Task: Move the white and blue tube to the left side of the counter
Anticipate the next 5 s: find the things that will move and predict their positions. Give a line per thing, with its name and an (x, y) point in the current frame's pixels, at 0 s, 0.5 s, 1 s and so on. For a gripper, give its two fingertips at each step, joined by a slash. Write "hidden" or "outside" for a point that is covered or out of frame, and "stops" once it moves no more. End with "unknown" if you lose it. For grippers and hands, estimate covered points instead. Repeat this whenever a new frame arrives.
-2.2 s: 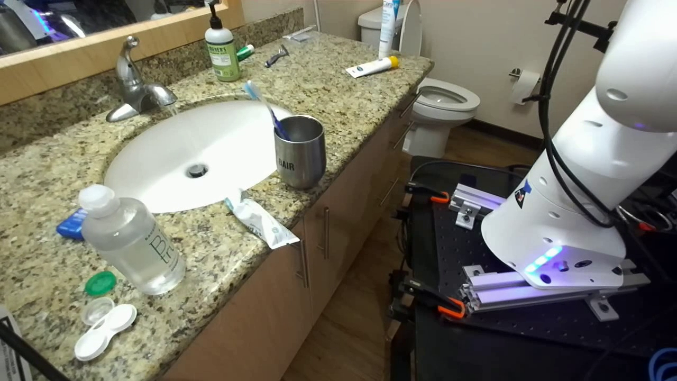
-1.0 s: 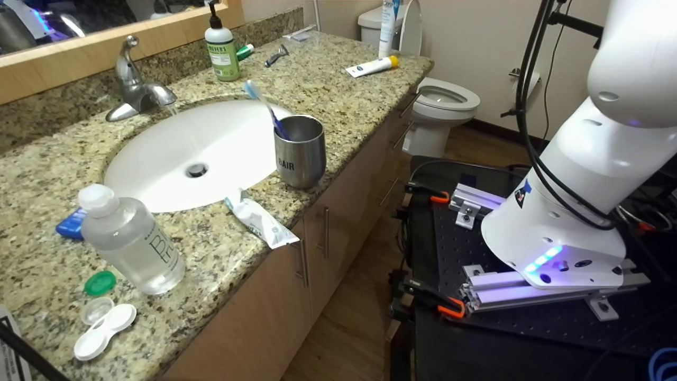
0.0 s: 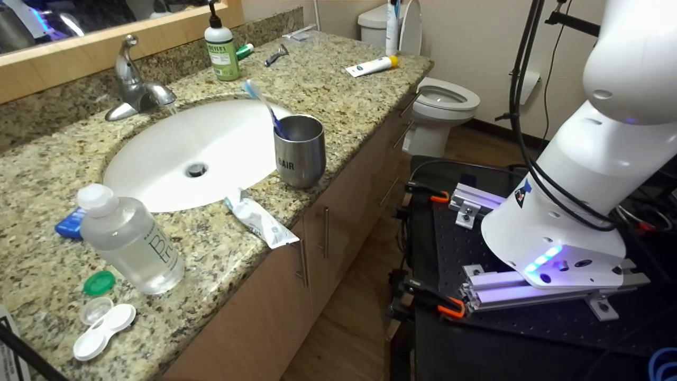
white and blue tube: (392, 24) hidden hidden hidden hidden hidden hidden (56, 30) (60, 51) (29, 76) (17, 94)

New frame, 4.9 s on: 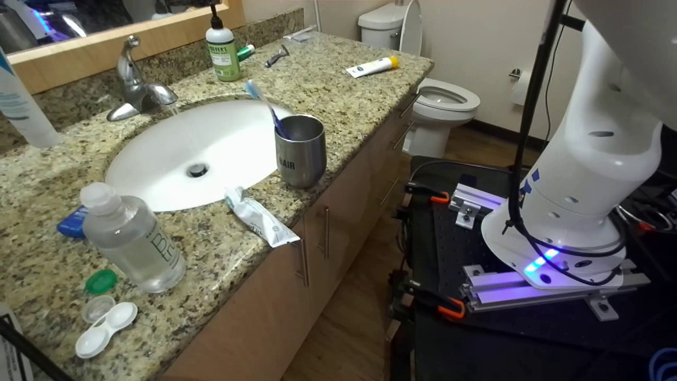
white and blue tube: (13, 91) (31, 104) (39, 110) stops
black robot gripper: outside (5, 69)/(12, 64) (15, 81)/(21, 75) stops

